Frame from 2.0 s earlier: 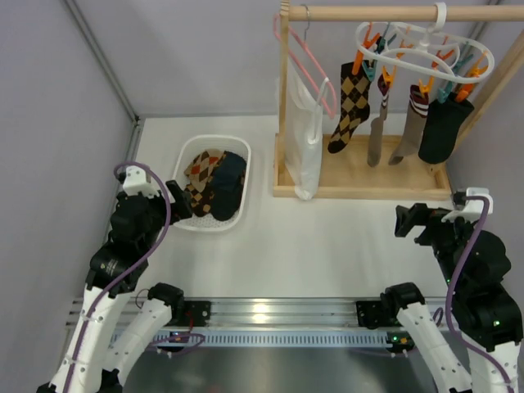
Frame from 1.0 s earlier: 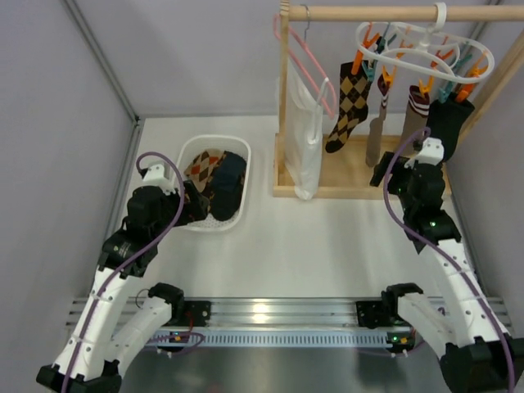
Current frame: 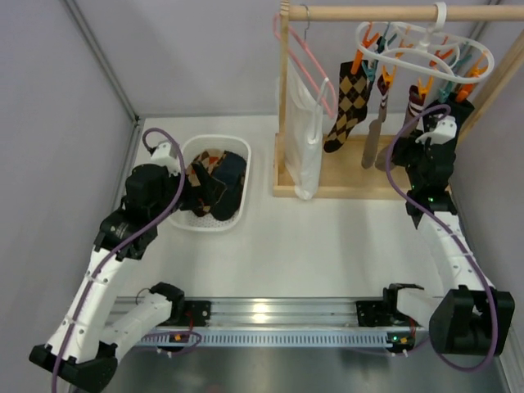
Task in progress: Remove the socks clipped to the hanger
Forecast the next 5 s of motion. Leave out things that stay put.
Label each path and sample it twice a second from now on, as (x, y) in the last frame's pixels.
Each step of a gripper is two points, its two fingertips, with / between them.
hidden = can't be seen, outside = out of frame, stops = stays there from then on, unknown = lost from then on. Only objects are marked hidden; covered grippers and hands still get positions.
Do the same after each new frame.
brown sock with striped cuff: (402, 128) (399, 135) (395, 140) (390, 142) (387, 144) (382, 145) (377, 146) (376, 146) (373, 146) (362, 184) (374, 193)
black sock: (445, 128) (444, 128) (443, 129) (440, 130) (434, 134) (426, 138) (423, 138) (421, 138) (419, 139) (418, 140) (412, 142)
tan and orange argyle sock: hidden hidden hidden hidden hidden (452, 123) (449, 127) (447, 128) (446, 130) (444, 131) (441, 135)
navy sock: (373, 72) hidden hidden hidden hidden (395, 70) (397, 72) (398, 70) stops
dark brown argyle sock: (349, 106) (351, 104) (352, 102) hidden (353, 93) (355, 88) (356, 86) (357, 84) stops
second brown sock with striped cuff: (376, 122) (374, 122) (372, 121) (372, 118) (374, 114) (378, 109) (377, 107) (377, 105) stops
robot's left gripper: (198, 190)/(225, 186) (319, 157)/(355, 173) (361, 91)/(400, 104) (397, 88)/(429, 106) (394, 88)/(423, 103) (399, 89)/(423, 104) (396, 85)/(418, 99) (393, 77)/(415, 91) (397, 80)/(408, 87) (396, 79)/(404, 84) (379, 91)/(406, 106)
robot's right gripper: (396, 138)/(396, 138) (384, 142)/(385, 142) (386, 143)/(387, 143) (384, 146)/(384, 146) (379, 153)/(379, 153) (372, 155)/(373, 155) (365, 159)/(366, 159) (363, 160)/(364, 160) (360, 160)/(360, 160) (359, 165)/(359, 165) (375, 176)/(375, 176)

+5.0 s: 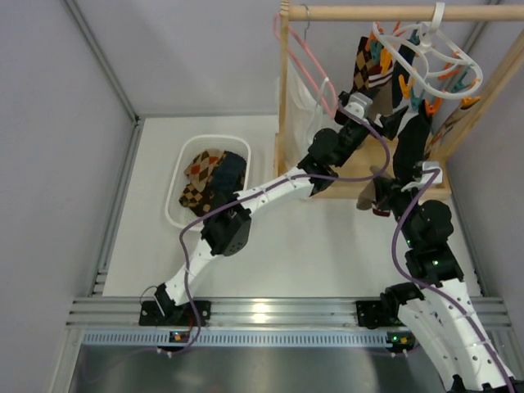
brown sock with striped cuff: (374, 193) (378, 199) (339, 206) (249, 202) (215, 187) (208, 203) stops
black sock: (412, 142) (415, 142) (414, 143) (415, 143) (414, 143) (415, 143) (414, 143) (417, 141) (417, 138) (405, 131) (388, 139)
robot's left gripper: (379, 91)/(406, 106) (341, 140)/(374, 155) (271, 181)/(303, 189) (195, 190)/(230, 188) (164, 193)/(197, 185) (204, 196)/(237, 199) (308, 204)/(334, 223) (396, 174)/(425, 192) (402, 160)/(424, 169) (381, 160)/(381, 160) (362, 166)/(362, 166)
robot's right gripper: (375, 176)/(376, 176) (380, 188)/(380, 188) (341, 195)/(341, 195) (242, 192)/(242, 192) (201, 176)/(214, 163) (286, 191)/(307, 172) (388, 179)/(420, 179) (428, 185)/(463, 191) (421, 202)/(452, 204) (410, 203)/(440, 204) (400, 158)/(431, 161)

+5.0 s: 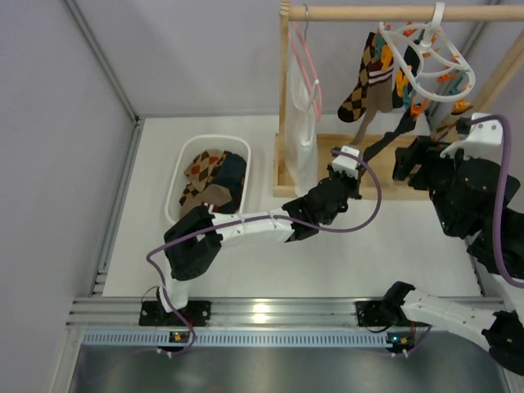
black sock: (386, 139) (377, 141) (378, 144) (379, 148) (380, 149) (381, 150) (379, 148) (377, 149) (374, 155) (337, 210) (266, 201)
tan and orange argyle sock: (434, 142) (407, 158) (406, 155) (412, 154) (424, 151) (412, 154) (418, 152) (410, 150) (412, 154) (405, 154) (411, 157)
navy sock: (406, 72) (420, 72) (426, 74) hidden hidden hidden hidden hidden (426, 72) stops
white clip hanger: (427, 60) (425, 56) (426, 57) (426, 55) (425, 53) (425, 52) (423, 50) (424, 49) (425, 48) (424, 48) (424, 54)
dark brown argyle sock: (361, 80) (377, 75) (378, 75) (370, 75) (358, 77) (373, 72) (363, 72) (370, 70) (373, 70) (374, 70) (379, 71)
second brown sock with striped cuff: (375, 99) (375, 96) (376, 95) (372, 95) (368, 97) (374, 90) (368, 92) (373, 87) (373, 90) (374, 88) (376, 94)
robot's left gripper: (362, 168)/(362, 168) (360, 173)/(360, 173) (367, 180)/(367, 180) (370, 183)/(370, 183) (370, 183)/(370, 183) (369, 182)/(369, 182) (368, 183)/(368, 183) (368, 183)/(368, 183) (364, 184)/(364, 184) (347, 189)/(347, 189) (267, 180)/(267, 180)
robot's right gripper: (399, 148)/(431, 151) (391, 107)/(419, 111) (380, 109)/(404, 110) (396, 103)/(417, 105) (404, 101)/(416, 103) (402, 103)/(412, 104) (394, 102)/(410, 103) (392, 103)/(402, 104) (390, 104)/(399, 104) (379, 104)/(396, 106) (376, 134)/(413, 136)

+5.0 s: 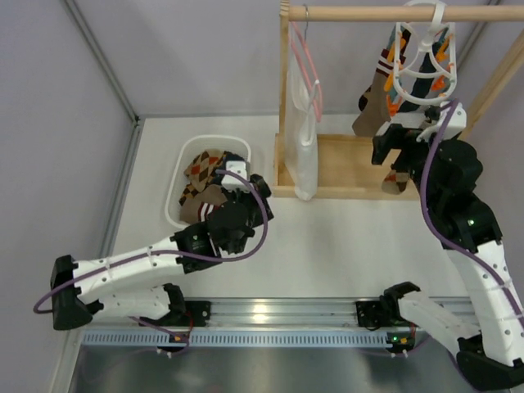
black sock: (260, 201) (218, 180) (205, 183) (204, 187) stops
tan and orange argyle sock: (411, 157) (415, 152) (416, 152) (412, 152) (414, 153) (414, 152) (420, 152) (390, 153) (366, 151) (346, 147) (346, 149)
navy sock: (423, 75) (418, 75) (415, 75) (416, 75) (418, 75) (416, 75) (417, 75) (420, 76) (433, 80) (451, 85) hidden
dark brown argyle sock: (379, 71) (373, 71) (373, 71) (373, 71) (373, 71) (373, 71) (373, 71) (374, 70) (399, 71) (438, 73) (435, 74)
second brown sock with striped cuff: (377, 94) (374, 92) (373, 92) (374, 90) (374, 92) (374, 91) (374, 91) (374, 91) hidden hidden (401, 92)
robot's left gripper: (261, 179)/(261, 179) (200, 158)/(200, 158) (193, 170)/(220, 160) (274, 183)/(300, 192) (349, 192)/(367, 214) (376, 153)/(391, 172) (400, 180)/(400, 180) (365, 181)/(365, 181) (337, 180)/(337, 180) stops
robot's right gripper: (377, 137)/(414, 139) (391, 170)/(429, 172) (392, 179)/(430, 182) (405, 180)/(443, 188) (406, 186)/(445, 191) (394, 199)/(430, 194) (397, 201)/(433, 195) (417, 170)/(459, 172) (389, 134)/(427, 132) (351, 115)/(372, 111) (353, 90)/(374, 87)

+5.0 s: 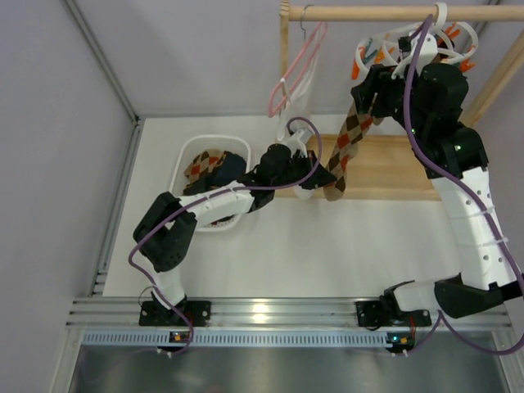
tan and orange argyle sock: (346, 149) (350, 151) (350, 151) (346, 162) (337, 200) (320, 216) (255, 190) (213, 175) (208, 169) stops
navy sock: hidden (451, 97) (452, 97) (452, 98) (444, 97) (436, 101) (430, 105) stops
dark brown argyle sock: (434, 74) (434, 74) (436, 74) (435, 76) (422, 79) (409, 82) (407, 82) (406, 87) stops
second brown sock with striped cuff: (401, 92) (403, 94) (403, 93) (403, 93) (396, 94) (387, 95) (382, 95) (382, 98) stops
robot's left gripper: (336, 179)/(336, 179) (338, 182)/(338, 182) (340, 184)/(340, 184) (341, 185)/(341, 185) (345, 191)/(345, 191) (334, 215)/(334, 215) (249, 180)/(249, 180) (204, 164)/(204, 164) (216, 142)/(216, 142) (202, 163)/(225, 150) (237, 183)/(262, 182)
robot's right gripper: (353, 89)/(374, 87) (354, 89)/(375, 87) (354, 86)/(370, 84) (359, 85)/(367, 84) (360, 86)/(372, 85) (362, 106)/(397, 103) (380, 132)/(417, 131) (380, 145)/(417, 144) (370, 153)/(406, 152) (377, 152)/(414, 154) (406, 145)/(439, 157)

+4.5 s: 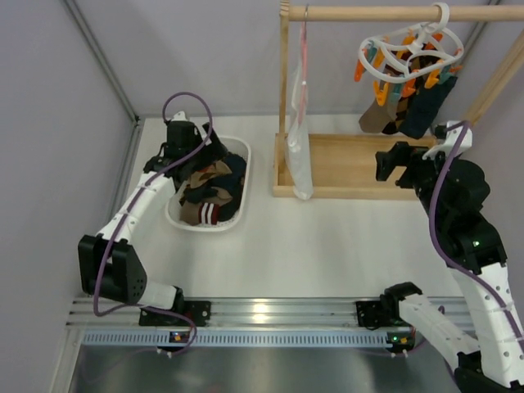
navy sock: (427, 106) (427, 106) (427, 108) (427, 109) (427, 109) (425, 110) (421, 112) (406, 120) (394, 127) (388, 127) (389, 125)
dark brown argyle sock: (405, 88) (405, 88) (405, 88) (405, 88) (404, 88) (404, 88) (405, 88) (418, 92) (431, 97) (434, 98) (436, 100)
second brown sock with striped cuff: (381, 101) (381, 100) (381, 100) (381, 99) (381, 100) (381, 99) (381, 100) (389, 100) (394, 100) (398, 100) (401, 100)
robot's left gripper: (202, 163)/(226, 150) (239, 186)/(265, 187) (303, 220)/(326, 234) (303, 234)/(321, 252) (291, 247)/(304, 268) (291, 252)/(304, 274) (294, 243)/(307, 265) (295, 193)/(319, 211) (315, 179)/(341, 198) (339, 163)/(361, 188) (355, 148)/(366, 158)
robot's right gripper: (379, 152)/(415, 154) (406, 146)/(439, 158) (416, 154)/(448, 169) (412, 143)/(437, 159) (411, 130)/(438, 134) (408, 124)/(418, 123) (406, 128)/(407, 128) (387, 138)/(388, 137) (374, 133)/(375, 133) (366, 136)/(367, 136) (364, 138)/(364, 138)

